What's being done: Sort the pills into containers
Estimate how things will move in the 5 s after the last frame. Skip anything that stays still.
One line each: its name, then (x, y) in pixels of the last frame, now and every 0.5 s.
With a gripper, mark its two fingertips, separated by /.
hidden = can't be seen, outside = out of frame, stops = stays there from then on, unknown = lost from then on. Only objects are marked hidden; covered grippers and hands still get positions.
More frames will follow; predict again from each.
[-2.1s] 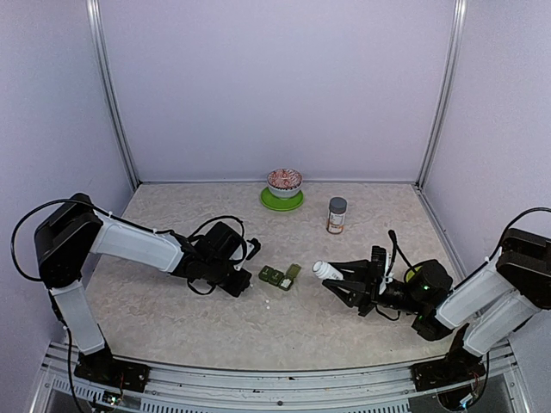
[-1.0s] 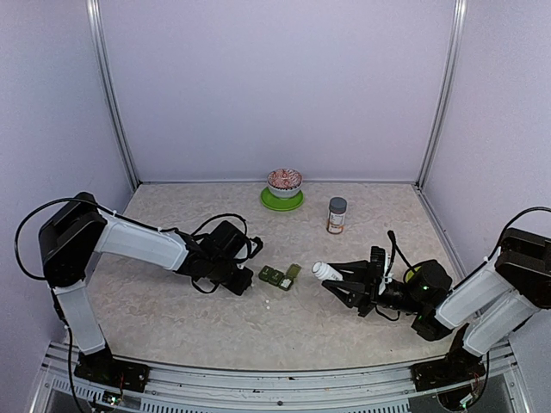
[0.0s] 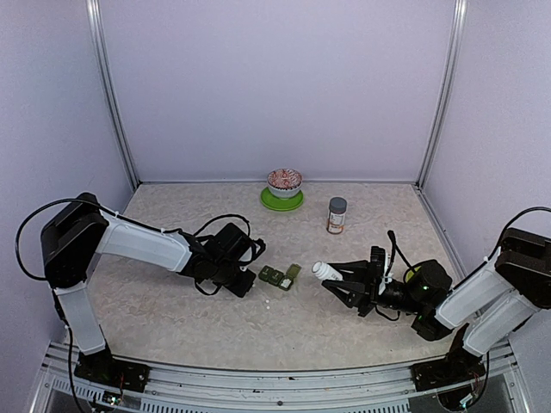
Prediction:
white pill bottle: (328, 273) (328, 273) (328, 273) (340, 260) (352, 248) (366, 239) (364, 240) (361, 242) (360, 243) (356, 247) (340, 253)
robot's left gripper: (247, 283)/(250, 285) (248, 284)/(249, 284) (248, 281)/(250, 282) (237, 264)/(243, 267) (220, 253)/(249, 264) (223, 258)/(245, 267) (227, 264)/(244, 271) (230, 266)/(242, 271) (231, 268)/(240, 272) (233, 268)/(241, 272) (268, 249)/(275, 253)
robot's right gripper: (324, 281)/(327, 268) (324, 281)/(327, 268) (324, 281)/(327, 268) (326, 277)/(330, 264) (352, 250)/(356, 237) (363, 244)/(369, 231) (359, 247)/(365, 234) (355, 249)/(361, 236) (355, 250)/(360, 237) (351, 252)/(357, 239) (335, 261)/(340, 248)

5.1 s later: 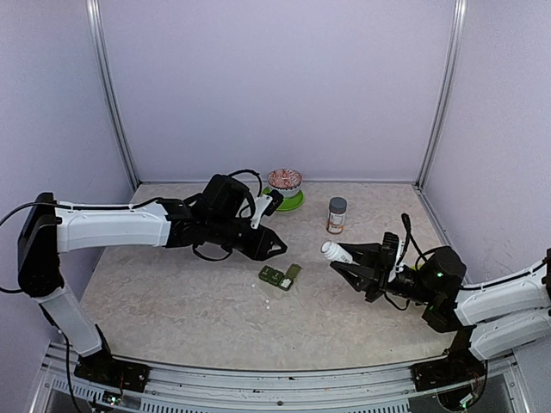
white pill bottle: (337, 254) (333, 252) (335, 247) (337, 243) (336, 242) (336, 242) (336, 241) (336, 240) (336, 239) (332, 230) (323, 230)
white bottle cap: hidden hidden hidden (324, 233) (326, 235) (327, 235) (327, 234) (327, 233) (326, 232) (323, 222) (312, 222)
robot's left gripper: (277, 246)/(284, 249) (306, 228)/(312, 231) (318, 224)/(323, 226) (320, 230)/(325, 232) (324, 231)/(329, 233) (325, 233)/(329, 233) (325, 234)/(329, 235) (326, 235)/(329, 241) (314, 228)/(325, 245) (311, 218)/(326, 227) (311, 216)/(327, 223)
robot's right gripper: (333, 261)/(337, 248) (327, 260)/(331, 247) (328, 256)/(333, 243) (330, 250)/(336, 237) (329, 250)/(335, 237) (327, 249)/(334, 237) (326, 249)/(335, 237) (327, 254)/(334, 242) (329, 249)/(335, 237) (323, 237)/(331, 225) (313, 236)/(322, 225)

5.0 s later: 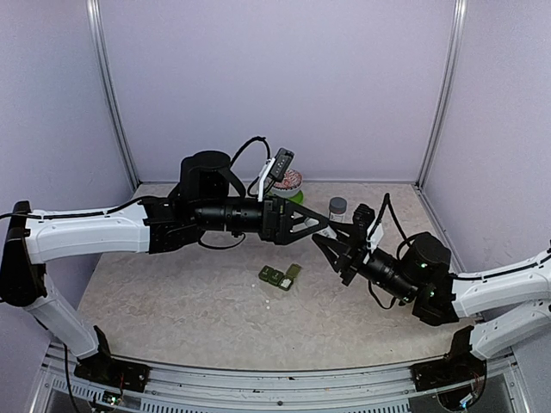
white pill bottle: (324, 230) (313, 231) (320, 231) (322, 237) (323, 240) (324, 238) (324, 241) (304, 236) (258, 231) (222, 230) (211, 232)
white bottle cap: (313, 222) (304, 223) (310, 224) (312, 230) (314, 233) (315, 231) (315, 234) (295, 229) (251, 225) (218, 224) (209, 225)
robot's left gripper: (312, 216)/(327, 223) (311, 214)/(327, 220) (308, 216)/(326, 221) (308, 222)/(317, 223) (306, 231)/(316, 232) (310, 230)/(314, 231) (312, 234)/(315, 237) (294, 229)/(298, 231) (245, 215)/(252, 216) (214, 223)/(222, 224) (204, 228)/(212, 229)
robot's right gripper: (314, 236)/(323, 226) (305, 238)/(313, 228) (310, 238)/(318, 227) (312, 244)/(320, 232) (312, 245)/(320, 233) (314, 245)/(322, 232) (316, 249)/(323, 236) (309, 250)/(335, 216) (318, 241)/(349, 213) (313, 250)/(343, 222) (309, 255)/(339, 228)

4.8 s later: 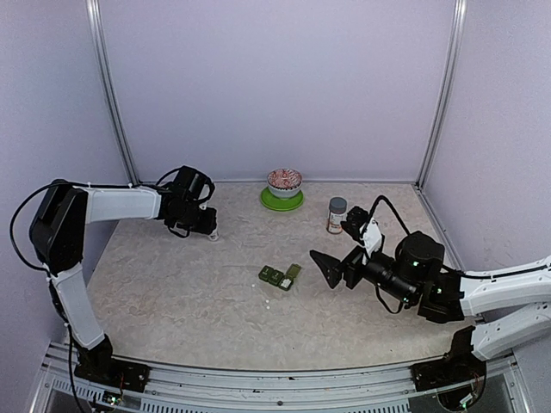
robot's left gripper: (205, 225)/(214, 226) (203, 228)/(211, 230) (199, 227)/(215, 230) (212, 211)/(238, 216) (239, 244)/(264, 253) (251, 260)/(275, 272) (251, 264)/(274, 275) (259, 267)/(275, 275) stops
robot's right gripper: (312, 252)/(341, 225) (307, 259)/(337, 232) (305, 255)/(334, 230) (297, 256)/(323, 239) (298, 261)/(320, 258) (287, 266)/(307, 267) (282, 266)/(302, 269) (281, 265)/(301, 269) (278, 265)/(297, 269) (277, 263)/(290, 265) (279, 270)/(287, 270)

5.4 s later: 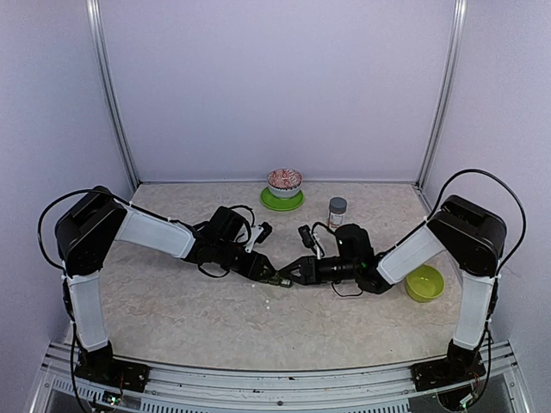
robot's left gripper: (262, 269)/(273, 274) (261, 268)/(273, 273) (261, 268)/(272, 273) (260, 267)/(272, 272) (261, 266)/(272, 271) (261, 266)/(273, 271) (261, 266)/(273, 271) (262, 266)/(273, 270) (261, 265)/(273, 270) (247, 265)/(269, 276) (252, 267)/(265, 288)
robot's right gripper: (281, 273)/(286, 273) (282, 280)/(285, 280) (282, 279)/(283, 279) (282, 281)/(282, 281) (285, 289)/(285, 289) (286, 275)/(289, 275) (283, 258)/(283, 258) (291, 283)/(291, 283) (290, 281)/(292, 280) (294, 282)/(303, 275) (299, 279)/(308, 271)

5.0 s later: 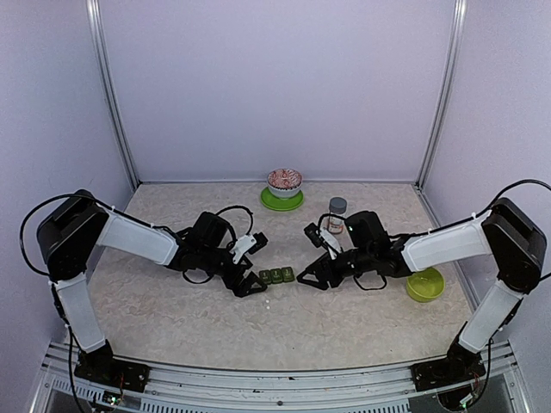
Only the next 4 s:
green pill organizer: (276, 275) (276, 275) (277, 275) (280, 276) (284, 277) (290, 280) stops
robot's left gripper: (252, 267)/(265, 288) (264, 265)/(271, 287) (269, 271)/(272, 286) (269, 275)/(272, 287) (278, 275)/(281, 288) (283, 277)/(286, 291) (286, 279)/(289, 294) (286, 279)/(289, 293) (278, 265)/(286, 299)
robot's right gripper: (299, 279)/(308, 271) (301, 282)/(310, 274) (304, 282)/(312, 274) (305, 275)/(314, 270) (299, 280)/(307, 280) (295, 276)/(300, 280) (294, 278)/(297, 281) stops

